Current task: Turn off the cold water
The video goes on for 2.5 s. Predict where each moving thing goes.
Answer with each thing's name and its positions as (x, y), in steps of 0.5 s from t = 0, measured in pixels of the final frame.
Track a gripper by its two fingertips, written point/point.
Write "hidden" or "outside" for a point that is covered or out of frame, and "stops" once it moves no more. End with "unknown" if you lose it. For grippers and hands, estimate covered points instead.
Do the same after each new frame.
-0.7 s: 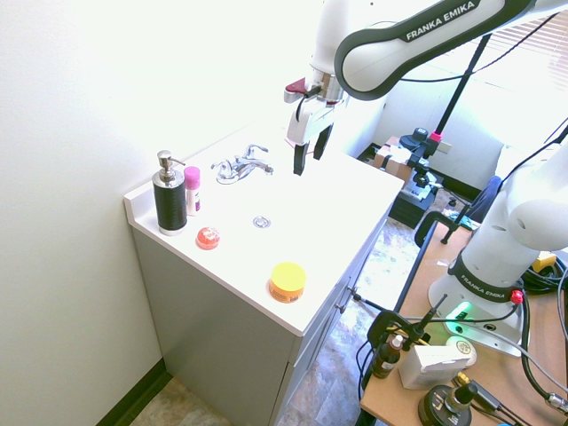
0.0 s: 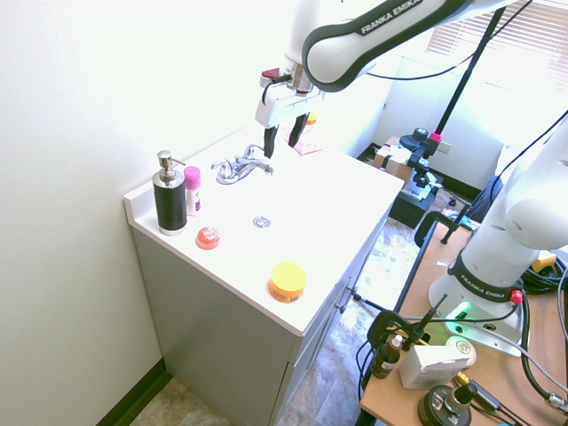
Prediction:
robot gripper: (268, 158)/(291, 147) (253, 150)/(277, 139) (259, 157)/(282, 145) (265, 155)/(288, 143) (265, 151)/(289, 141) (263, 148)/(287, 138)

